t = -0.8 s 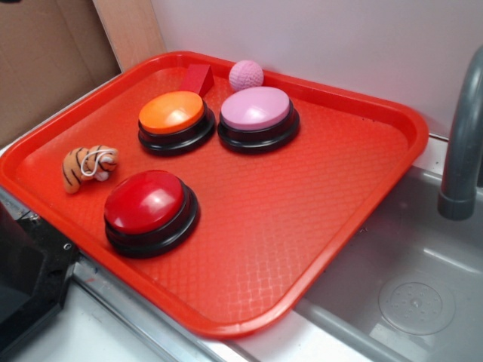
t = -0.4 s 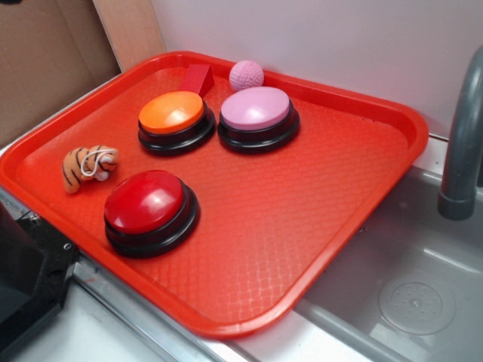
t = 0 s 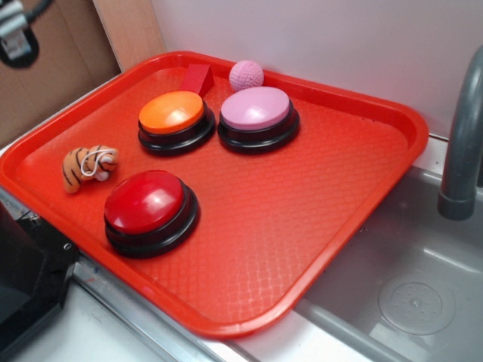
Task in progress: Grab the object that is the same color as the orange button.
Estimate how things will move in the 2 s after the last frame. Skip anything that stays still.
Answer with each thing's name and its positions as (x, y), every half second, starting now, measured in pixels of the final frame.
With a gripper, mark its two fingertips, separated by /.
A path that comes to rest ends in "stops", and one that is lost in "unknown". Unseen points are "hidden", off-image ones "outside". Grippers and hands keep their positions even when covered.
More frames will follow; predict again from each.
orange plush tiger: (89, 167) (89, 167) (89, 167) (79, 138) (72, 121)
robot's right gripper: (23, 56)/(41, 74) (74, 109)/(72, 138) (116, 158)/(105, 196) (114, 171)/(103, 200) (101, 105)/(111, 123)

